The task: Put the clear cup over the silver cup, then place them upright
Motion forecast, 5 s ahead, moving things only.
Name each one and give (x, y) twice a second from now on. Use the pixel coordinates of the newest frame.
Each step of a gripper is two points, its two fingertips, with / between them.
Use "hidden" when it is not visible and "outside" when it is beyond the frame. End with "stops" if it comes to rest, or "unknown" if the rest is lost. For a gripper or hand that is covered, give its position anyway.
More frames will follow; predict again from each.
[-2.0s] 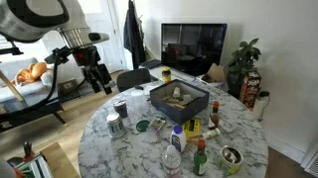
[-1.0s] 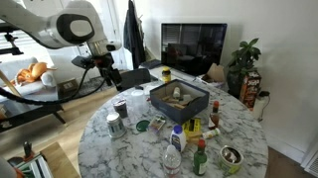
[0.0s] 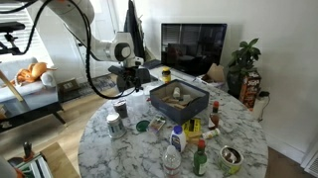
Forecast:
gripper: (138, 92)/(129, 88) (140, 92)/(132, 88) (141, 94)/(133, 90) (140, 95)/(132, 91) (141, 95)/(133, 91) (142, 95)/(134, 91) (143, 95)/(134, 91) (141, 95)/(133, 92) (142, 95)/(134, 92) stops

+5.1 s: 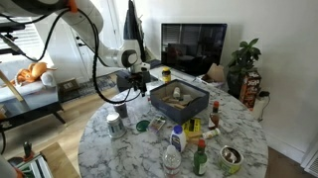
clear plastic cup: (140, 102) (142, 102) (144, 102) (146, 100) (141, 98) (126, 99) (121, 101) (115, 105) (114, 115) (123, 124) (127, 126)
silver cup: (116, 126) (116, 126) (116, 126) (116, 126) (116, 126) (116, 126) (116, 126) (116, 126) (116, 126) (125, 129) (129, 129)
gripper: (144, 97)/(137, 92) (146, 96)/(137, 92) (147, 95)/(139, 92) (150, 91)/(142, 87) (145, 87)/(136, 83) (129, 89)/(118, 85) (124, 90)/(112, 86) (118, 93)/(105, 91) (117, 103)/(104, 101) (126, 112)/(114, 110) (138, 111)/(127, 111)

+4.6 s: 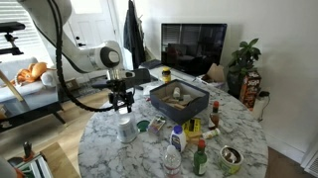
clear plastic cup: (126, 126) (127, 126) (129, 126) (130, 126) (129, 126) (123, 127) (117, 132) stops
silver cup: (127, 130) (129, 129) (132, 129) (133, 129) (131, 129) (127, 130) (120, 134) (118, 134) (117, 135) stops
gripper: (130, 112)/(118, 112) (138, 111)/(127, 111) (137, 110)/(125, 112) (132, 110)/(120, 114) (132, 109)/(120, 114) (127, 110)/(113, 117) (119, 114)/(106, 122) (120, 113)/(106, 121) (120, 114)/(106, 122) (120, 117)/(106, 123) (122, 118)/(108, 122)

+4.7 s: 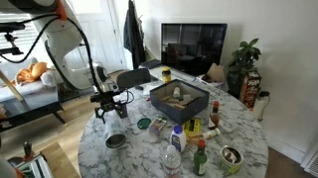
clear plastic cup: (114, 132) (115, 130) (116, 127) (117, 125) (119, 123) (121, 121) (123, 119) (124, 122) (124, 123) (126, 126) (125, 128)
silver cup: (115, 135) (116, 133) (117, 131) (118, 128) (120, 127) (122, 125) (123, 124) (125, 126) (126, 129) (128, 131) (127, 133)
gripper: (121, 118)/(106, 123) (123, 116)/(108, 121) (123, 115)/(108, 118) (123, 112)/(109, 116) (125, 112)/(111, 115) (129, 107)/(115, 111) (128, 105)/(115, 109) (129, 107)/(115, 112) (127, 104)/(113, 109) (129, 102)/(115, 108) (133, 108)/(118, 111)

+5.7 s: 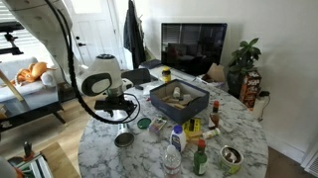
silver cup: (123, 134) (121, 135) (119, 137) hidden hidden hidden hidden hidden hidden (114, 124) (116, 118)
gripper: (129, 116)/(113, 117) (128, 120)/(113, 116) (127, 128)/(113, 119) (122, 138)/(110, 125) (112, 143)/(102, 128) (109, 137)/(103, 121) (107, 139)/(102, 122) (98, 132)/(93, 117) (102, 128)/(98, 114) (107, 124)/(105, 118) (110, 117)/(109, 116)

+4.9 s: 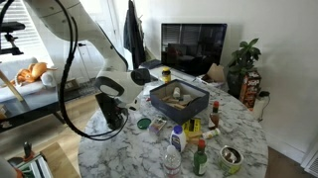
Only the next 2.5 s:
gripper: (110, 118)/(109, 116) (110, 113)/(109, 113) (116, 115)/(115, 114) (115, 113)/(113, 113) (119, 110)/(109, 109) (123, 95)/(109, 94)

